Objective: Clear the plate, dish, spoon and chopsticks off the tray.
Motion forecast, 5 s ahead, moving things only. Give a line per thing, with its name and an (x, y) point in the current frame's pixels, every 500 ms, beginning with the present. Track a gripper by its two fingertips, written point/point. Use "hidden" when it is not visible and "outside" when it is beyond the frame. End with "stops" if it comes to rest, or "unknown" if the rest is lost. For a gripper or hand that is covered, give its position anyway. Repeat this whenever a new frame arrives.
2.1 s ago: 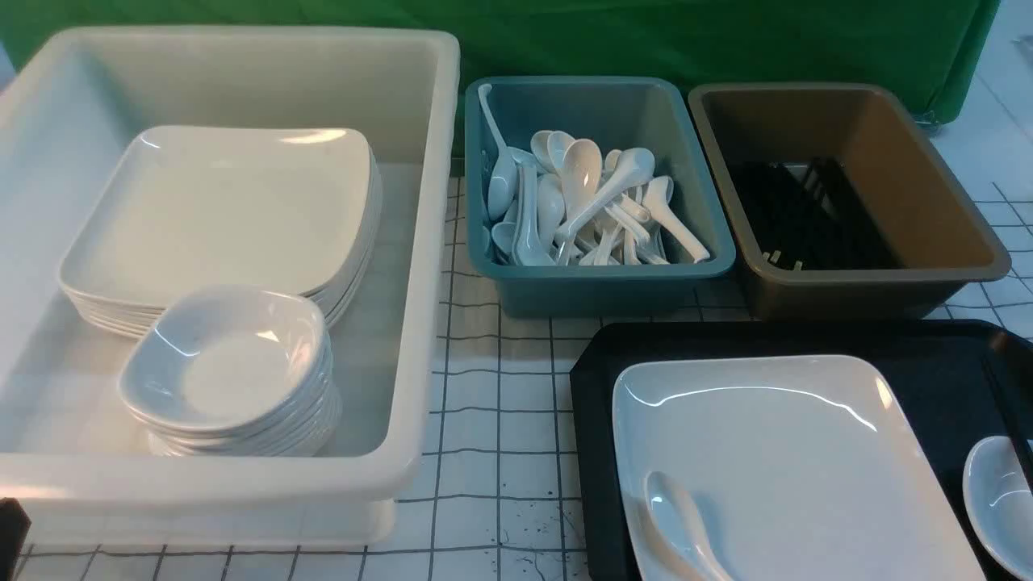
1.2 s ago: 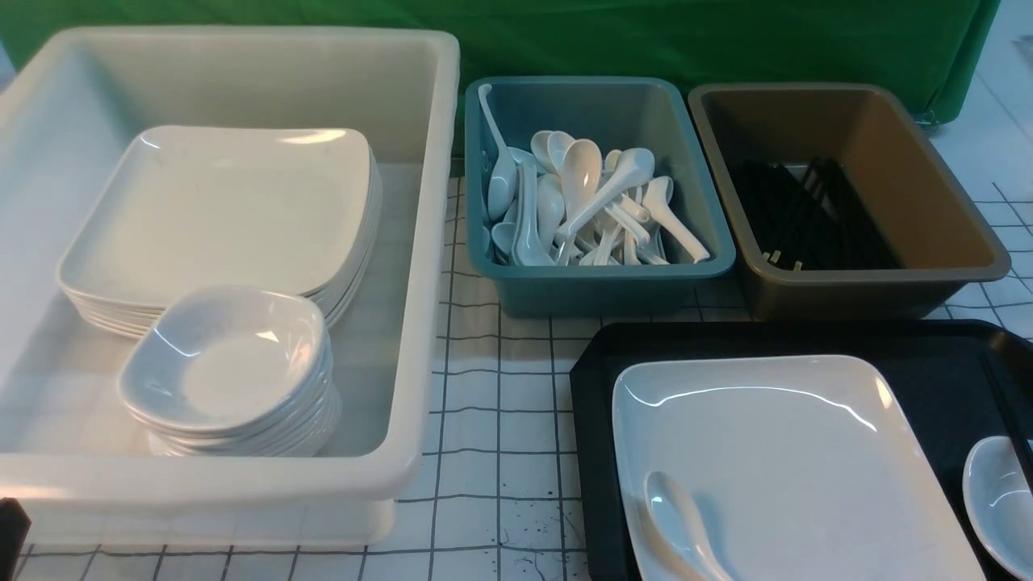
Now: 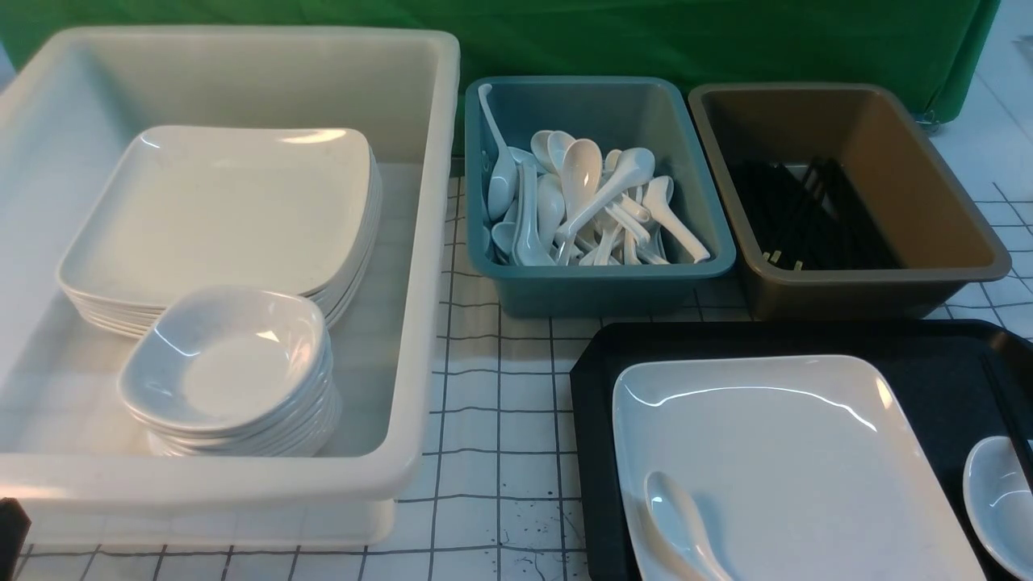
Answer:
black chopsticks: (1017, 432) (1017, 432) (1017, 432) (1017, 432) (1017, 432) (1017, 432) (1018, 431) hidden hidden (865, 131) (827, 207)
robot's right gripper: outside outside outside outside outside outside (1011, 512)/outside outside (959, 121)/(981, 121) (832, 112)/(855, 111) (840, 149)/(849, 148)

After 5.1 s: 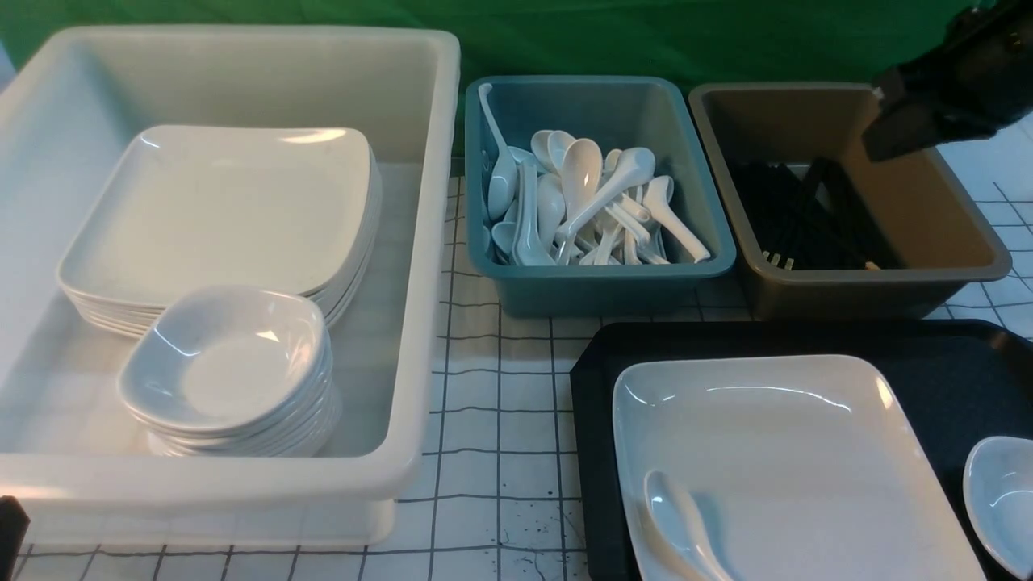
robot's left gripper: (7, 511)/(9, 511) outside/(2, 511) outside outside outside (139, 372)/(140, 371) (530, 534)/(531, 534) outside outside (780, 558)/outside (759, 556)/outside
robot's right gripper: (871, 142)/(874, 142) outside outside outside outside outside outside stops

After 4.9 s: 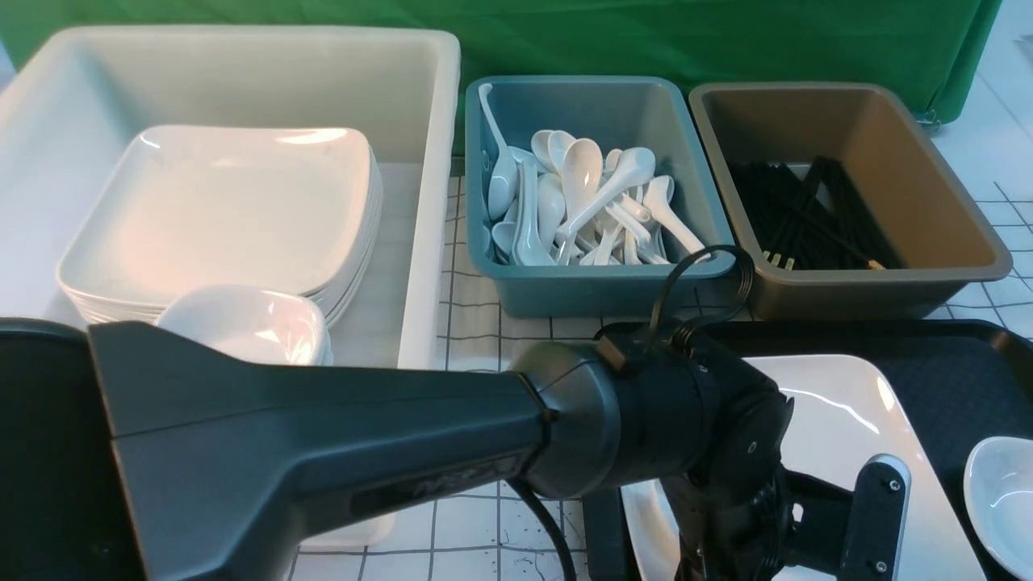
white soup spoon: (686, 531) (686, 531) (682, 284) (588, 66) (551, 108) (554, 218) (554, 218) (554, 218) (554, 218) hidden hidden
robot's left gripper: (755, 561)/outside (755, 563)/(755, 573) (757, 276)/(760, 279) outside (557, 64)/(563, 61) (574, 148)/(612, 124) (607, 17)/(608, 16) (544, 285)/(545, 285) (646, 529)/(660, 534) (653, 388)/(701, 412) (624, 386)/(665, 416)

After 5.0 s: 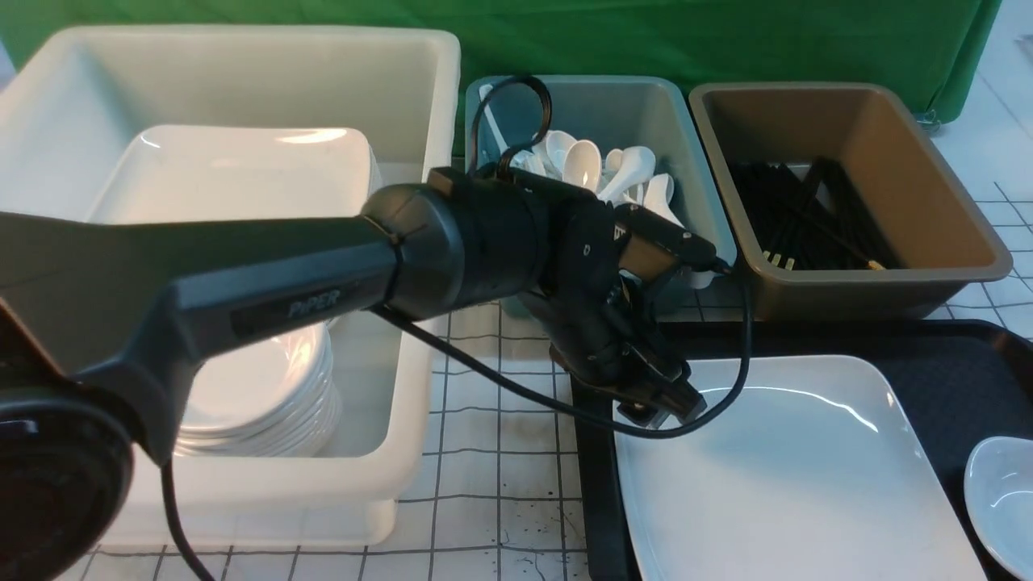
large white square plate: (788, 481) (793, 487) (803, 488) (814, 488) (825, 489) (823, 487) (817, 473) (796, 468) (664, 410) (460, 195) (330, 109)
small white dish: (1004, 504) (1004, 504) (1004, 504) (1009, 505) (1016, 508) (1014, 522) (1015, 536) stops
robot's left gripper: (624, 383)/(665, 413) (638, 402)/(680, 428) (647, 417)/(690, 440) (674, 421)/(694, 429) (678, 422)/(694, 427) (683, 408)/(695, 413) (705, 365)/(709, 367) (705, 362)/(708, 364) (636, 232)/(638, 233) (358, 1)/outside outside

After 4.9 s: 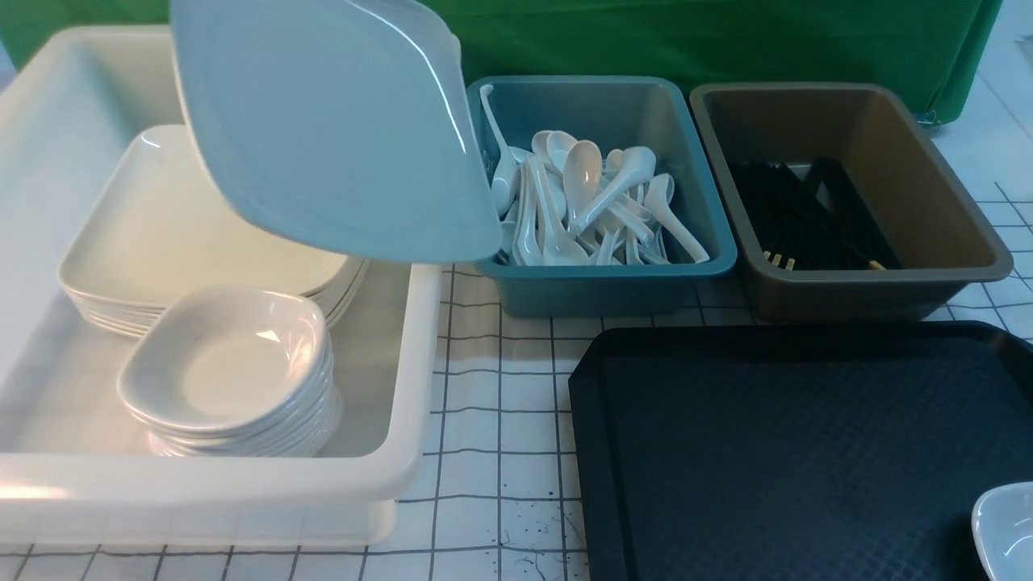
large white square plate: (334, 113) (300, 81) (231, 68) (168, 97) (197, 129) (218, 161) (227, 188) (231, 199) (232, 199) (207, 213) (211, 215)
robot's left gripper: outside outside outside outside (38, 18)/(41, 16) (49, 91)/(53, 90) (40, 133)/(73, 124) (164, 185)/(169, 184) (167, 286)/(167, 286) (83, 268)/(83, 268) (60, 188)/(60, 188)

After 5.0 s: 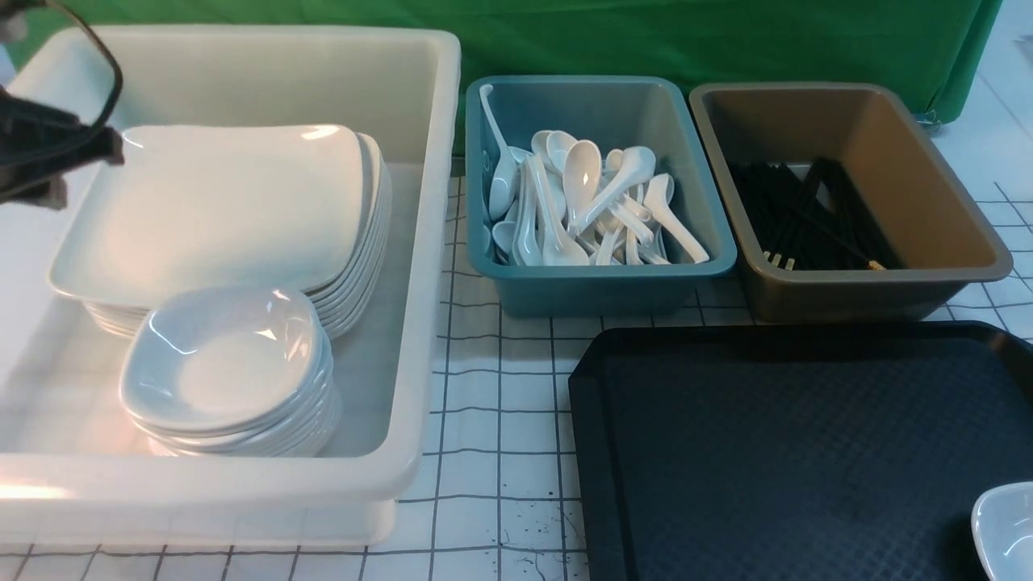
small white dish: (1007, 536) (1007, 536) (1007, 536) (1007, 537) (1007, 539) (1004, 568) hidden (985, 455) (500, 266) (256, 287) (223, 349)
robot's left gripper: (60, 188)/(60, 188) (285, 230)/(286, 230) (581, 358)/(581, 358) (584, 393)/(585, 393) (404, 307)/(404, 307) (406, 288)/(407, 288) (391, 273)/(391, 273) (150, 229)/(151, 229) outside outside outside
robot's right gripper: outside outside outside outside outside (952, 558)/(1022, 556) (985, 576)/(1030, 572) (932, 432)/(942, 430) (499, 176)/(509, 168) (238, 363)/(242, 352) (225, 370)/(234, 343)

